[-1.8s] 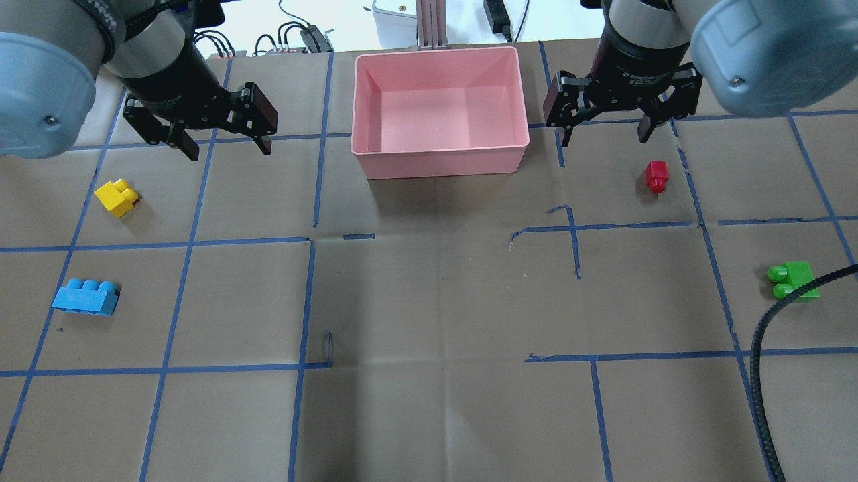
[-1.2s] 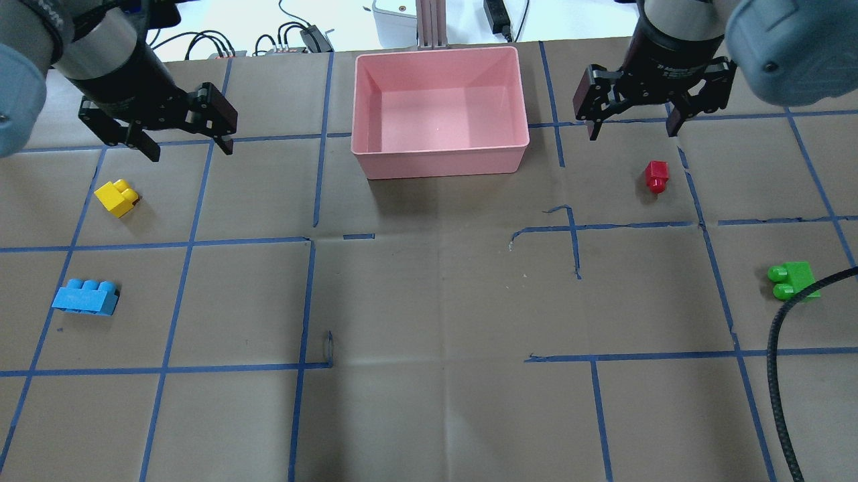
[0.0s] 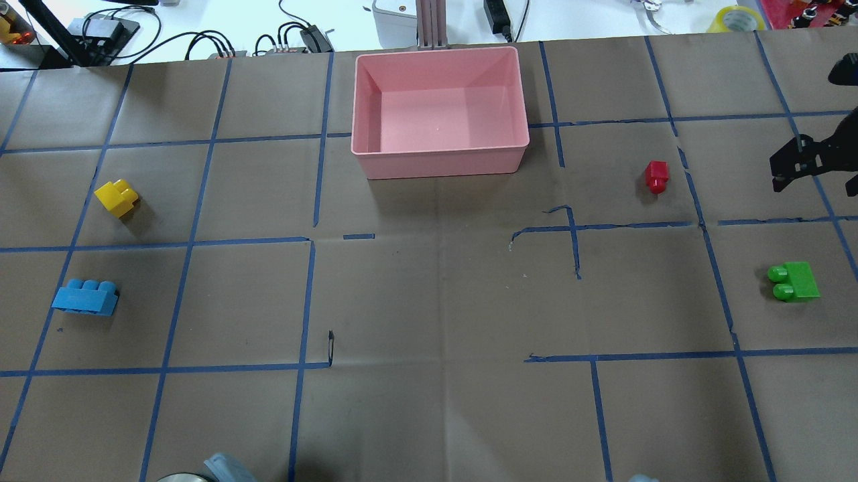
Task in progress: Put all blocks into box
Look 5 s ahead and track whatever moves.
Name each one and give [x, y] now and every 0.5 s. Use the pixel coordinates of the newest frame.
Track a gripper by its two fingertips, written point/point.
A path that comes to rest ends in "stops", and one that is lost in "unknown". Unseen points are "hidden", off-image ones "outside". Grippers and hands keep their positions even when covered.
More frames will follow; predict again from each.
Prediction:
green block: [794, 281] [794, 281] [794, 281] [794, 281] [794, 281] [794, 281] [809, 255] [833, 216] [857, 177] [745, 106] [618, 71]
robot's left gripper: outside outside outside [41, 242]/[26, 293] [86, 255]/[72, 302] [97, 260]/[83, 305] [104, 266]/[90, 311] [111, 274]/[97, 319] [111, 273]/[96, 316] [112, 273]/[97, 316] [113, 280]/[103, 311]
robot's right gripper: [780, 186]/[848, 191] [783, 228]/[844, 232] [779, 248]/[833, 246] [770, 265]/[821, 264] [767, 280]/[817, 278] [771, 286]/[819, 285] [776, 285]/[814, 284] [816, 250]/[854, 249] [845, 174]/outside [731, 102]/[773, 98] [545, 66]/[581, 62]

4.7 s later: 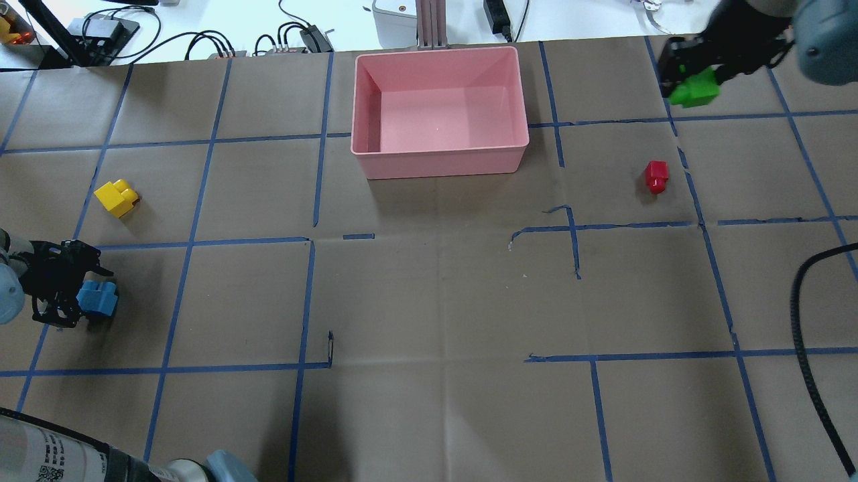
green block: [694, 88] [579, 63] [527, 88] [475, 112] [440, 129] stops
blue block: [86, 297] [88, 295] [70, 266] [51, 238] [42, 216] [110, 153] [202, 94] [315, 71] [374, 83] [385, 99] [397, 115]
robot's left gripper: [113, 273]/[98, 316] [112, 280]/[102, 309] [102, 273]/[93, 302] [59, 239]/[55, 270] [70, 189]/[74, 218] [139, 125]/[156, 145] [222, 73]/[249, 80] [313, 58]/[344, 55] [371, 82]/[401, 78] [388, 99]/[417, 97] [368, 74]/[413, 70]
robot's right gripper: [668, 90]/[708, 87] [500, 55]/[534, 51] [424, 62]/[456, 58] [408, 69]/[451, 63] [451, 54]/[501, 45] [585, 65]/[639, 55] [633, 119]/[684, 114] [640, 157]/[689, 154] [637, 180]/[683, 178] [639, 179]/[679, 178] [648, 178]/[666, 177]

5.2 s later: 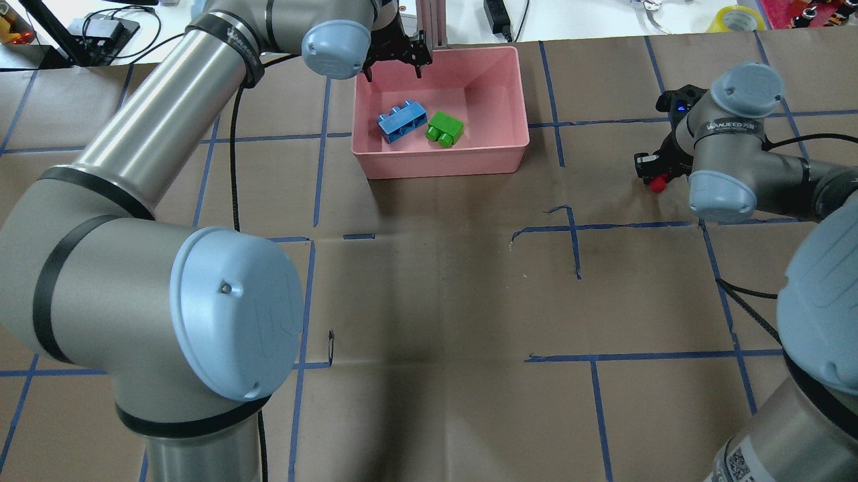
red block: [657, 177] [634, 140] [577, 107] [456, 82] [431, 72] [421, 109] [420, 149] stops
robot's left gripper: [349, 61]/[395, 56] [244, 43]/[293, 39] [132, 65]/[181, 58] [42, 121]/[89, 104] [49, 176]/[86, 145] [78, 200]/[107, 165] [99, 200]/[128, 166] [107, 205]/[136, 172] [106, 207]/[135, 175] [102, 210]/[132, 178] [98, 211]/[127, 180]
robot's right gripper: [648, 174]/[666, 174] [650, 147]/[669, 148] [563, 97]/[583, 98] [446, 79]/[464, 81] [419, 69]/[452, 73] [413, 64]/[460, 68] [420, 60]/[468, 63] [475, 79]/[530, 75] [524, 105]/[590, 94] [539, 137]/[607, 125] [543, 151]/[611, 140]

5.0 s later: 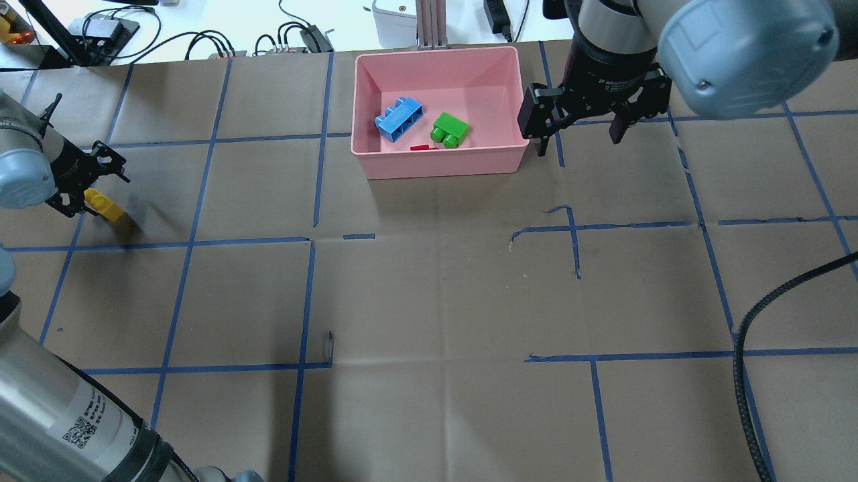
yellow block: [105, 205] [105, 204] [103, 197] [78, 159] [117, 78] [216, 48] [322, 58] [368, 77] [389, 94] [381, 115] [380, 115]
robot's left gripper: [98, 211]/[127, 180] [101, 213]/[124, 189] [107, 209]/[119, 196] [74, 158]/[87, 145] [103, 75]/[121, 64] [237, 53]/[257, 46] [345, 70]/[365, 66] [378, 93]/[395, 90] [381, 95]/[402, 92] [362, 76]/[408, 70] [302, 53]/[352, 44]
robot's right gripper: [543, 151]/[611, 140] [569, 168]/[640, 160] [583, 174]/[655, 167] [586, 168]/[659, 161] stops

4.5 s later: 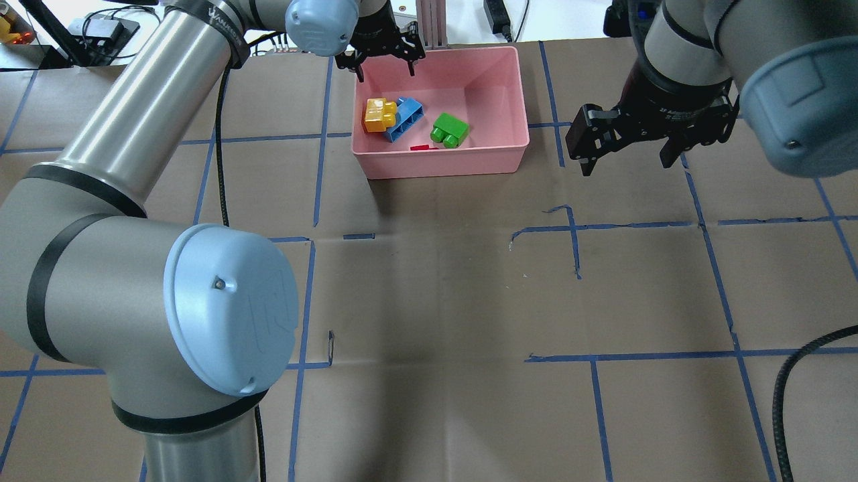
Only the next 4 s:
robot's left gripper: [362, 76]/[408, 70] [302, 53]/[352, 44] [220, 90]/[276, 86] [199, 119]/[263, 117] [204, 122]/[270, 120] [204, 128]/[269, 125] [202, 134]/[268, 131] [200, 134]/[266, 131] [195, 132]/[263, 127]
robot's right gripper: [587, 169]/[660, 163] [587, 167]/[661, 161] [591, 163]/[664, 157] [595, 160]/[669, 156] [595, 161]/[669, 156] [595, 160]/[669, 156] [595, 160]/[668, 156] [595, 160]/[668, 155] [599, 155]/[673, 149]

